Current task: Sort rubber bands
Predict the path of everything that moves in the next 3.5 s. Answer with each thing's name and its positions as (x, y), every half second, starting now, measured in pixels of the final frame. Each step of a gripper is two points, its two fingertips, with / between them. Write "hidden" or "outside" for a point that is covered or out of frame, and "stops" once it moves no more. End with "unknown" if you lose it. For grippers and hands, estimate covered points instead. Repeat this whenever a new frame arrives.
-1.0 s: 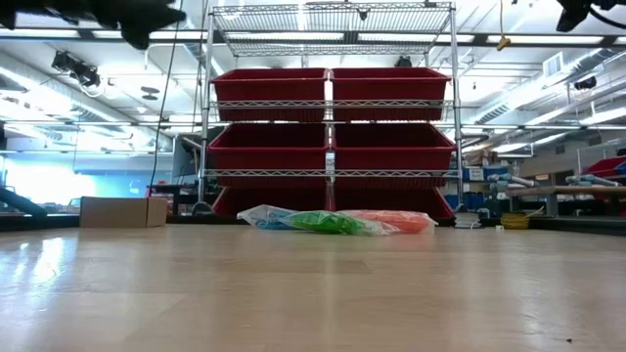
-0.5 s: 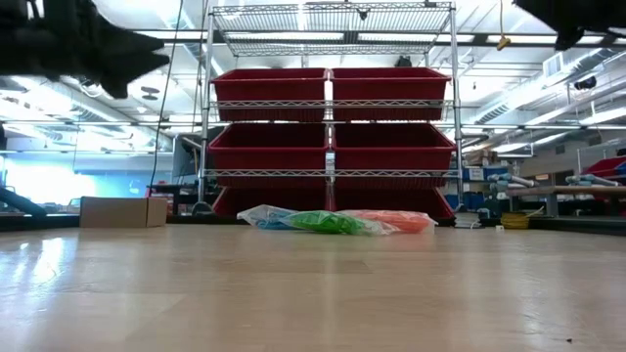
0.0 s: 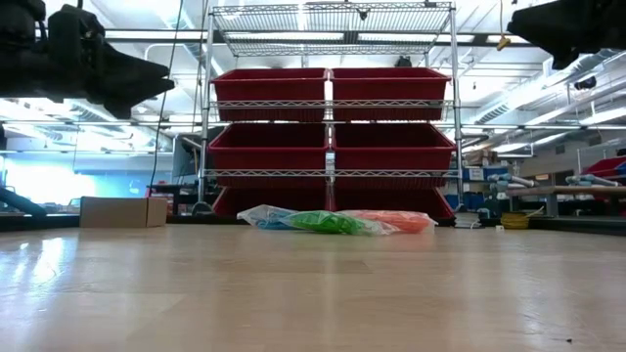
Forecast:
robot's right gripper: (513, 15)/(509, 22) (503, 42)/(501, 48) (494, 65)/(496, 69) stops

